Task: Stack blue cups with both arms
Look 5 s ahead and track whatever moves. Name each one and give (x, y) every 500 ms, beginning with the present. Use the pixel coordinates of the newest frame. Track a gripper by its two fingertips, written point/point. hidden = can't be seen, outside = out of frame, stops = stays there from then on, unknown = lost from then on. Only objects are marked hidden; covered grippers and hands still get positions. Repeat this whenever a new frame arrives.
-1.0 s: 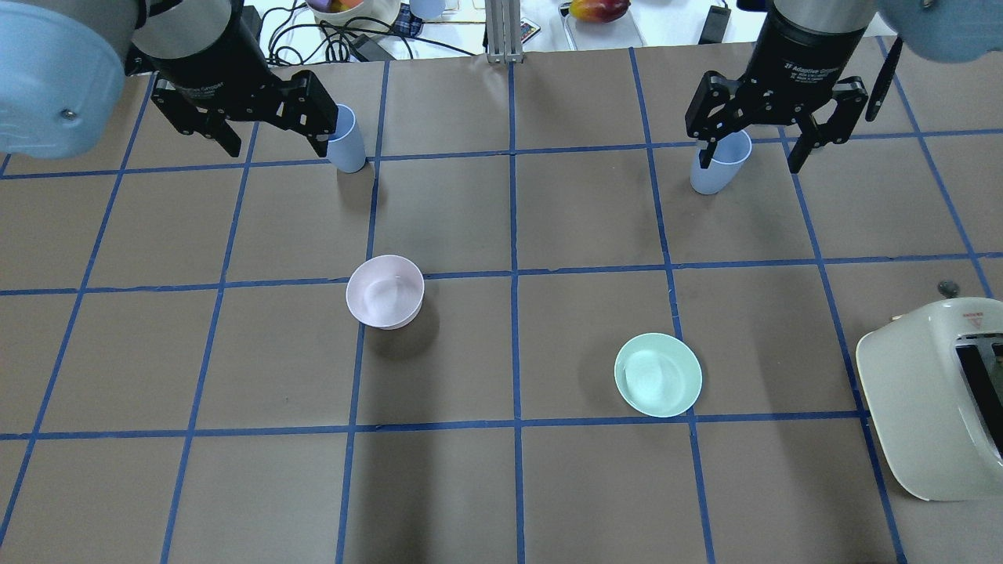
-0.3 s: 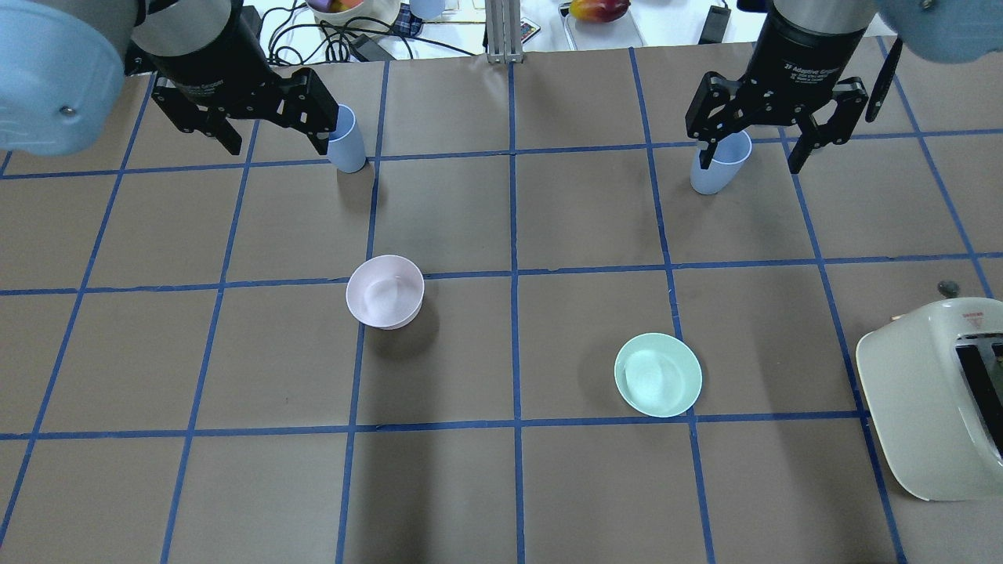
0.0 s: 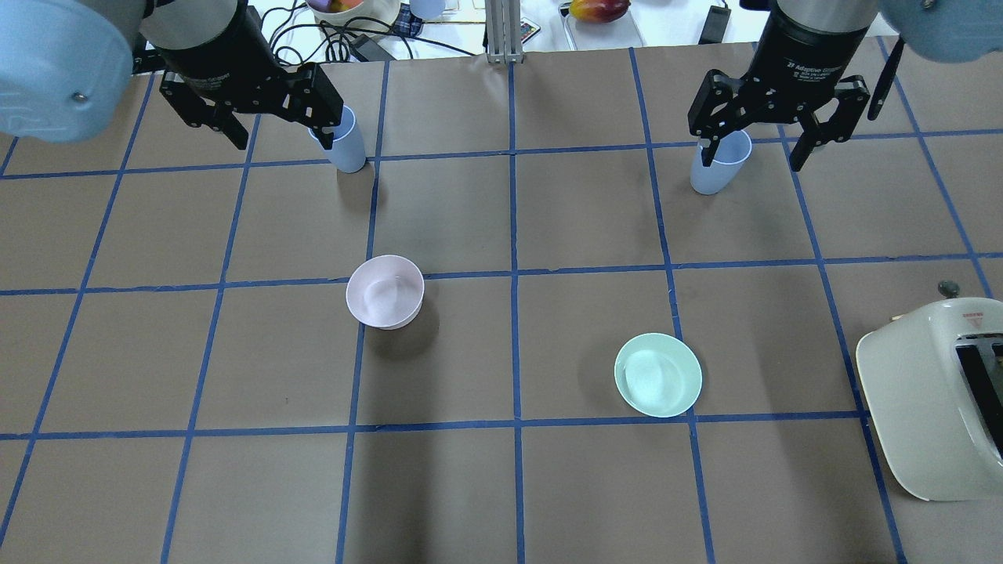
blue cup: (339, 138) (339, 138) (339, 138) (336, 139) (354, 137) (401, 138) (490, 216) (507, 241) (517, 261) stops
blue cup: (719, 158) (719, 158) (719, 158) (719, 158) (719, 161) (720, 166) (734, 159) (724, 155) (712, 151) (635, 171) (543, 207)
robot's left gripper: (249, 143)/(327, 142) (288, 93)/(356, 93) (320, 106)/(373, 110) (326, 124)/(365, 130) (348, 124)/(351, 124) (425, 124)/(428, 124) (518, 201)/(521, 201) (535, 241)/(538, 241) (509, 224)/(546, 224) (402, 181)/(473, 184) (265, 171)/(343, 174)
robot's right gripper: (707, 162)/(788, 167) (730, 131)/(804, 135) (745, 128)/(808, 127) (732, 146)/(789, 145) (725, 162)/(777, 162) (743, 168)/(755, 168) (758, 159)/(761, 159) (766, 155)/(769, 155) (743, 150)/(746, 151) (665, 170)/(668, 170) (567, 209)/(571, 209)

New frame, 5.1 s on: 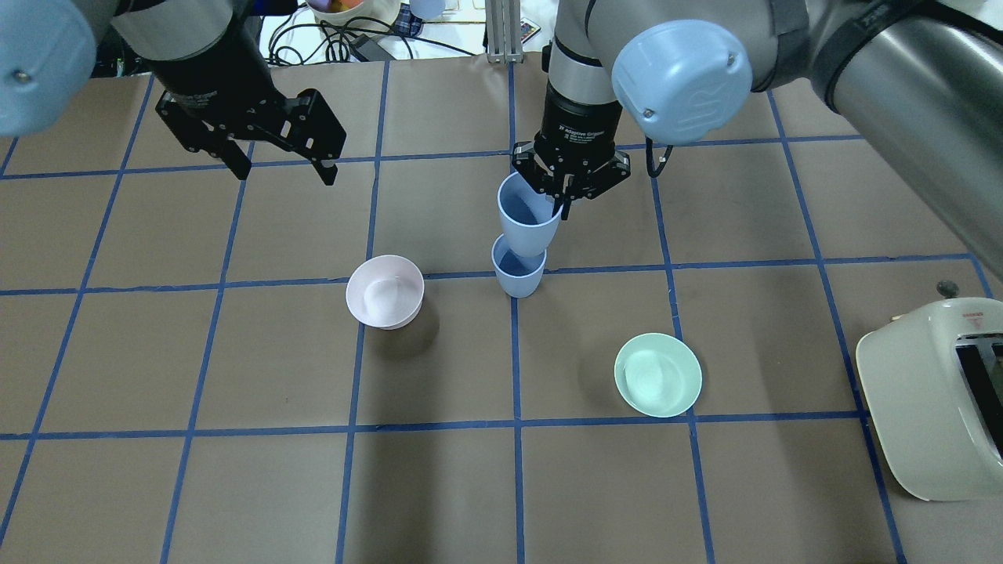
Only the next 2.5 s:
blue cup: (528, 213) (521, 221) (520, 232) (522, 249) stops
robot's right gripper: (560, 213)/(564, 213) (548, 224)/(552, 225) (543, 221)/(547, 222) (538, 217)/(564, 221) (555, 173)/(623, 185) (660, 163)/(735, 165)

